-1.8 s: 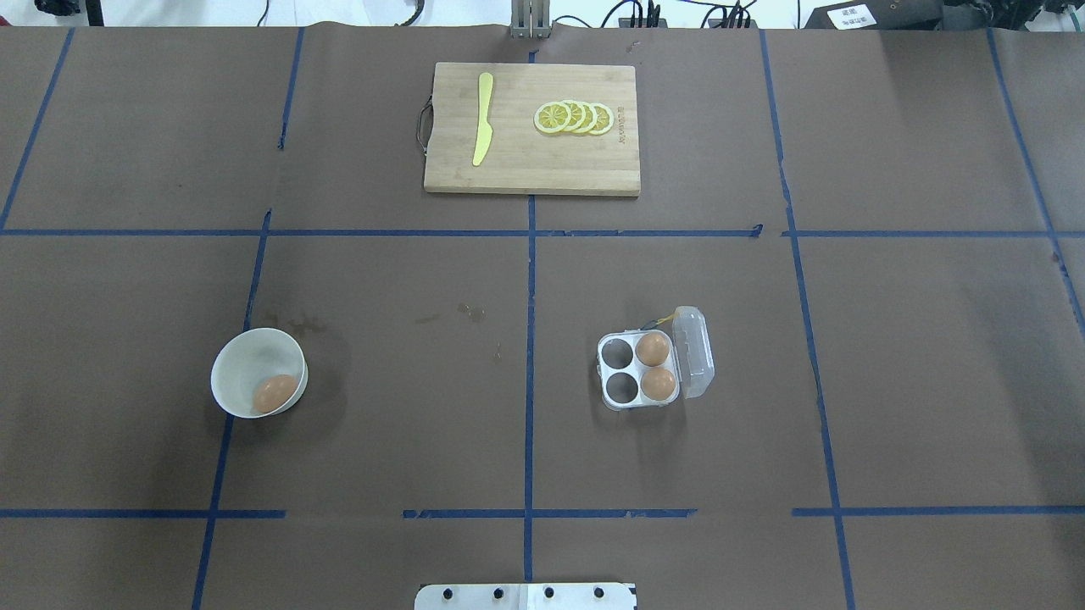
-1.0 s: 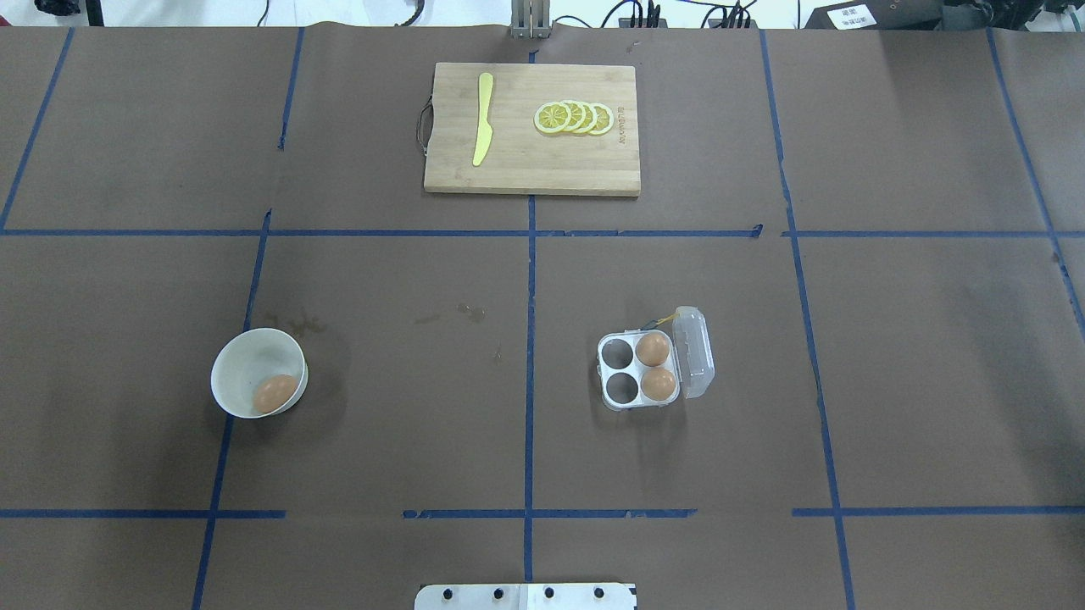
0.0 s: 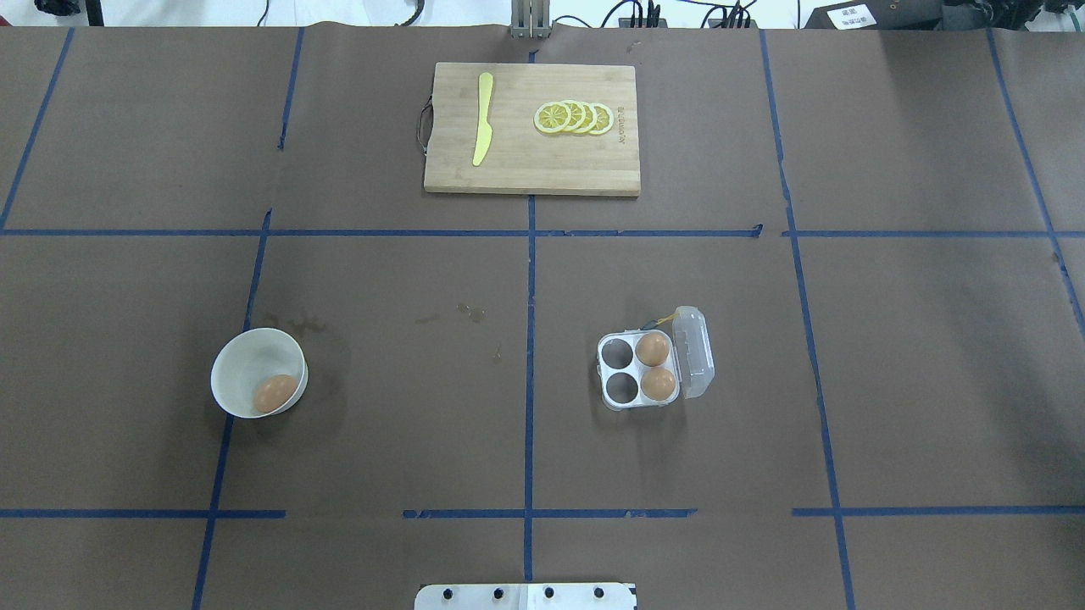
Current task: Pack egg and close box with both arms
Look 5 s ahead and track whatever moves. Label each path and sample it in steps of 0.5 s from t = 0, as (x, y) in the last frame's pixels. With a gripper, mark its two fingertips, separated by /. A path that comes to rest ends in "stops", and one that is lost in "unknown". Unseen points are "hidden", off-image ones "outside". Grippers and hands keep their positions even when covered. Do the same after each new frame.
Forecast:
robot's left gripper: outside outside (97, 231)/(155, 243) (185, 297)/(240, 305) (221, 326)/(270, 336) (234, 346)/(279, 356) (240, 361)/(283, 372) (242, 370)/(285, 382) (249, 382)/(292, 394) stops

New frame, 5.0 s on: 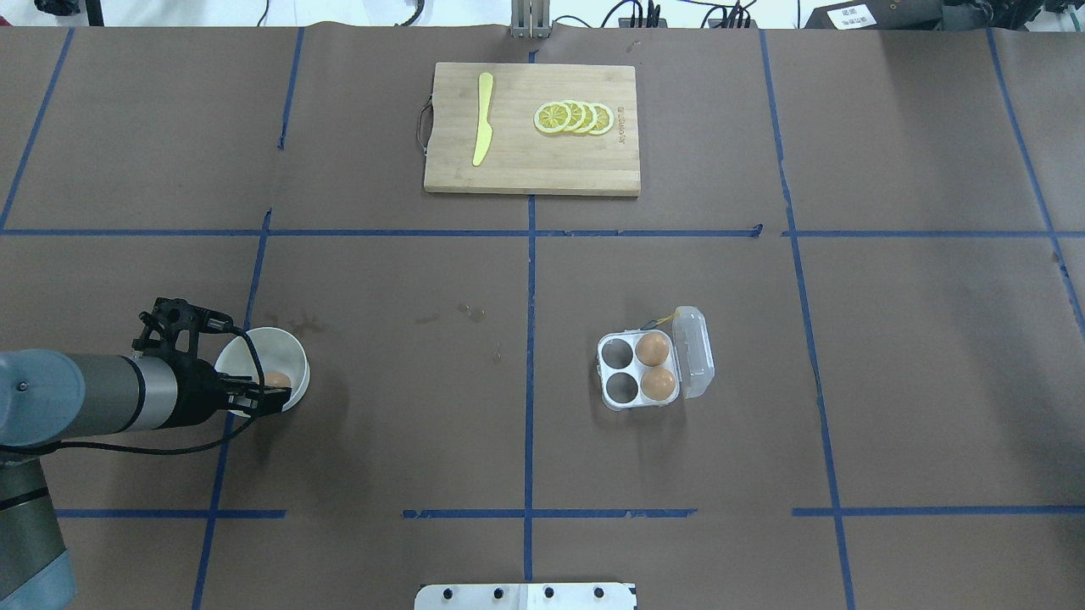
brown egg: (273, 385) (274, 383) (266, 363) (317, 314) (389, 253) (499, 256) (564, 292) (599, 323) (616, 346) (624, 362) (629, 372)
robot's left gripper: (254, 383)/(291, 394) (259, 383)/(293, 393) (256, 364)/(288, 376) (267, 303)/(300, 317) (366, 243)/(400, 252) (486, 251)/(523, 261) (552, 288)/(590, 300) (588, 317)/(625, 330) (605, 340)/(641, 355) (613, 353)/(648, 368) (618, 364)/(654, 379)

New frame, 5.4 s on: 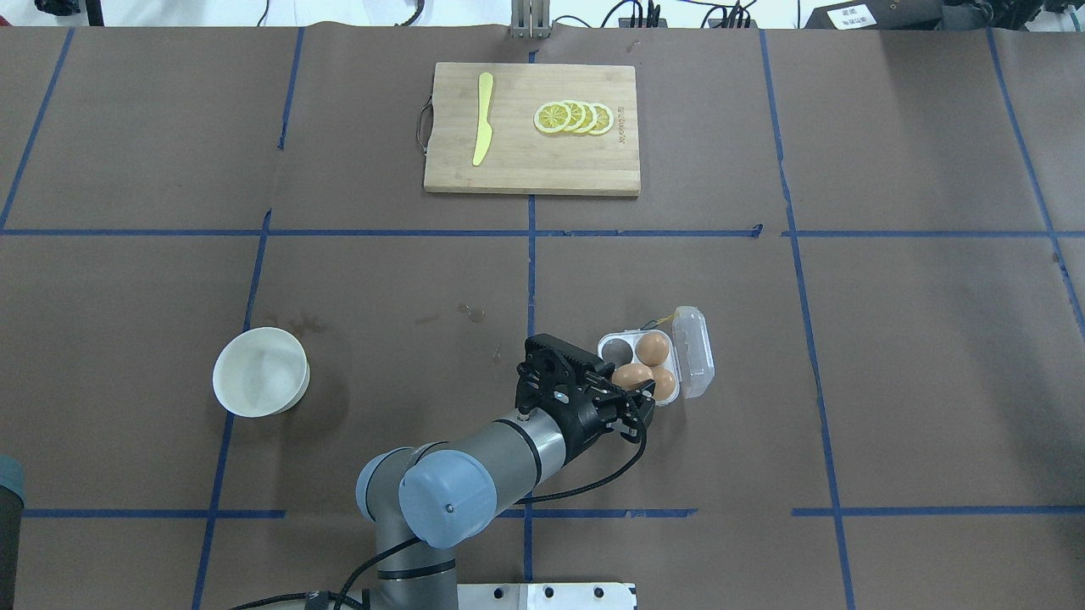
robot's left gripper: (619, 368)/(654, 384) (624, 368)/(659, 384) (629, 369)/(665, 385) (630, 369)/(666, 385) (630, 368)/(666, 384) (628, 367)/(666, 384) (625, 366)/(666, 384) (618, 344)/(665, 364) (603, 337)/(647, 356) (608, 359)/(649, 380) (615, 376)/(657, 400)

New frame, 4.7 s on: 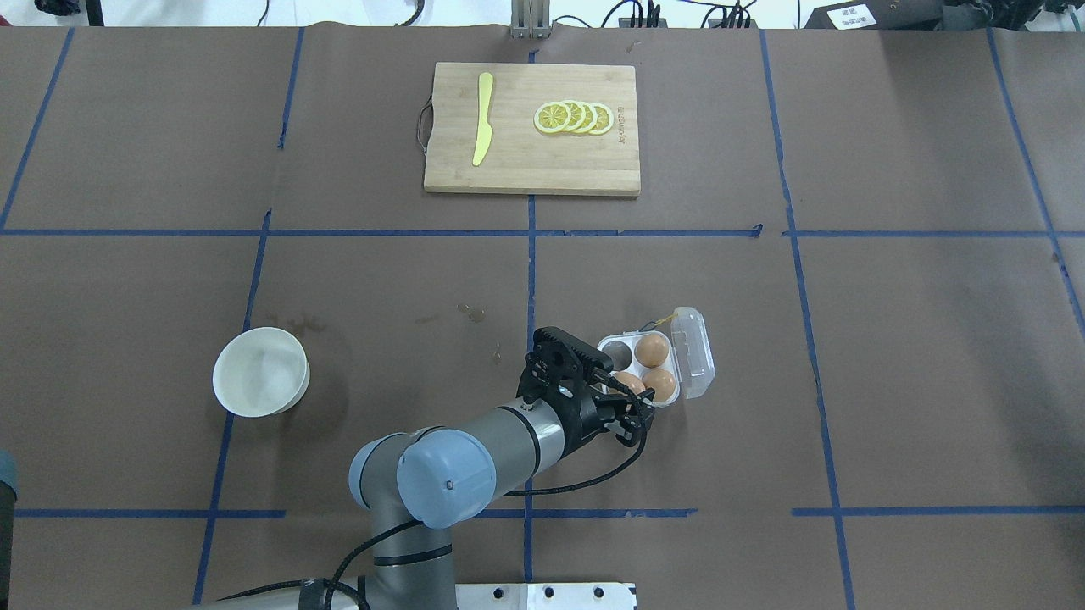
brown egg: (626, 386) (627, 388) (626, 387) (626, 386) (626, 386) (625, 384) (624, 381) (623, 379) (621, 375) (618, 358) (615, 346)
robot's left gripper: (612, 369)/(654, 393) (615, 376)/(658, 400) (610, 360)/(656, 386) (596, 349)/(650, 389) (596, 350)/(648, 392) (594, 348)/(646, 390) (592, 343)/(643, 385) (592, 344)/(644, 387) (589, 349)/(640, 391) (583, 329)/(633, 370) (579, 318)/(630, 360)

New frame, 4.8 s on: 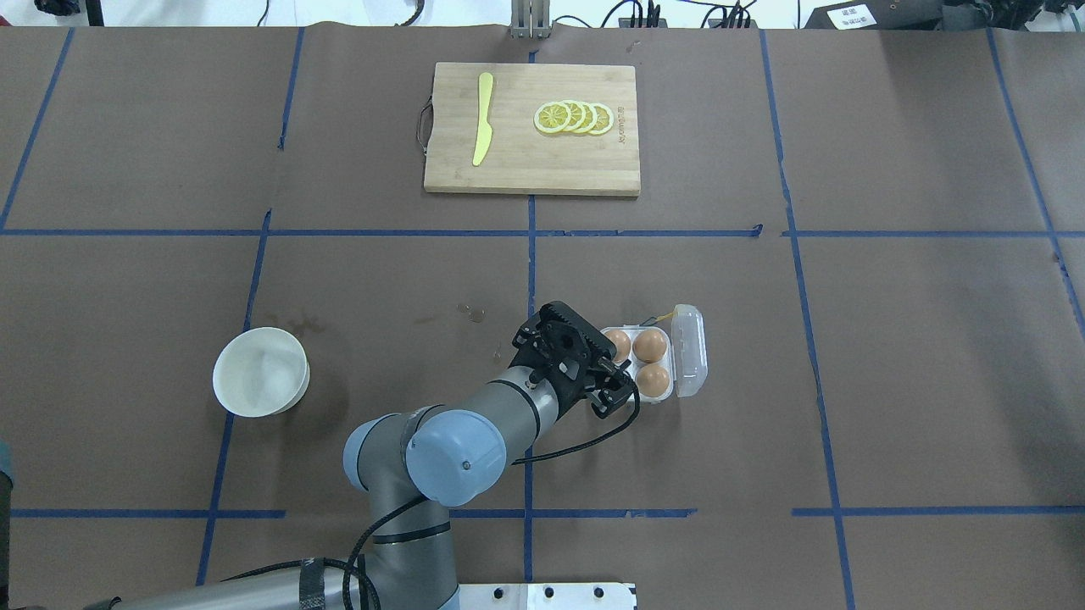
robot's left gripper: (578, 321)/(628, 362) (582, 294)/(634, 338) (503, 228)/(557, 270) (292, 132)/(350, 172) outside/(24, 134) outside outside stops
robot's right gripper: outside outside outside outside (1044, 206)/outside (971, 227)/(1033, 227) (860, 272)/(922, 276) (786, 339)/(846, 339) (691, 376)/(750, 378) (620, 345)/(683, 351) (688, 281)/(758, 283)

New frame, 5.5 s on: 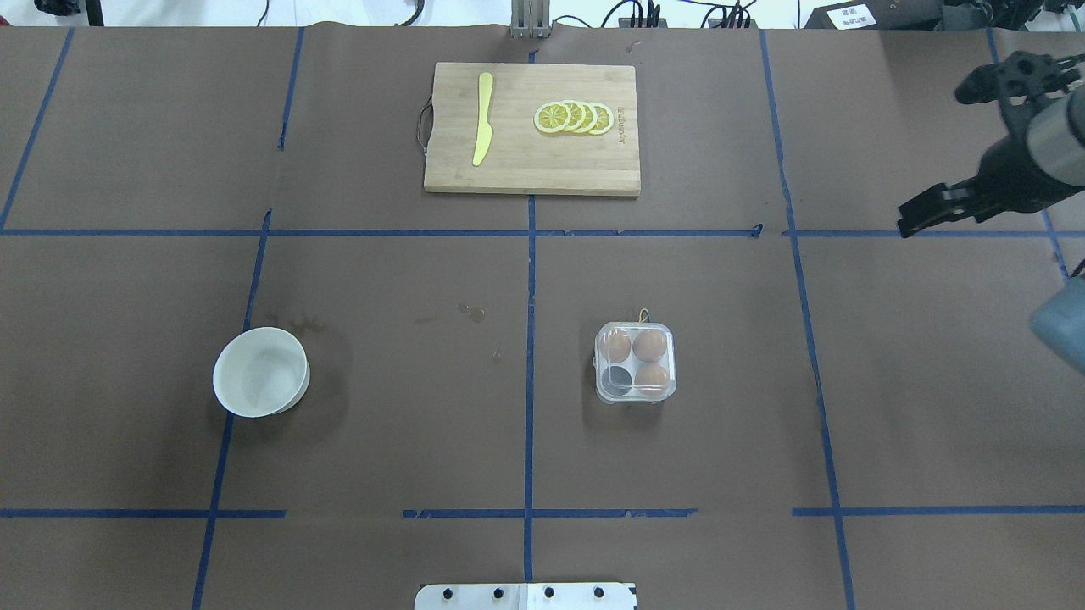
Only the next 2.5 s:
robot's right gripper: (910, 229)/(979, 214) outside outside stops

